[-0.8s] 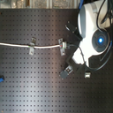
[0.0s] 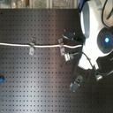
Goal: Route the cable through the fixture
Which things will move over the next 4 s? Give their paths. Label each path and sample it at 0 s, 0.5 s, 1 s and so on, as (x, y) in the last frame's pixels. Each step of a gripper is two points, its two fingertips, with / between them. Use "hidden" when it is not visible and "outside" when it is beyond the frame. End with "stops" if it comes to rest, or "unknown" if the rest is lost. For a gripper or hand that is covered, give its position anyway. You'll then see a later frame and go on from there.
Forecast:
robot gripper: (87, 45)/(86, 47) (88, 47)/(87, 49) (88, 50)/(87, 52) (87, 50)/(87, 52) (86, 50)/(86, 52) (84, 52)/(84, 54) (84, 51)/(84, 53) (84, 50)/(84, 52) (83, 50)/(83, 52)

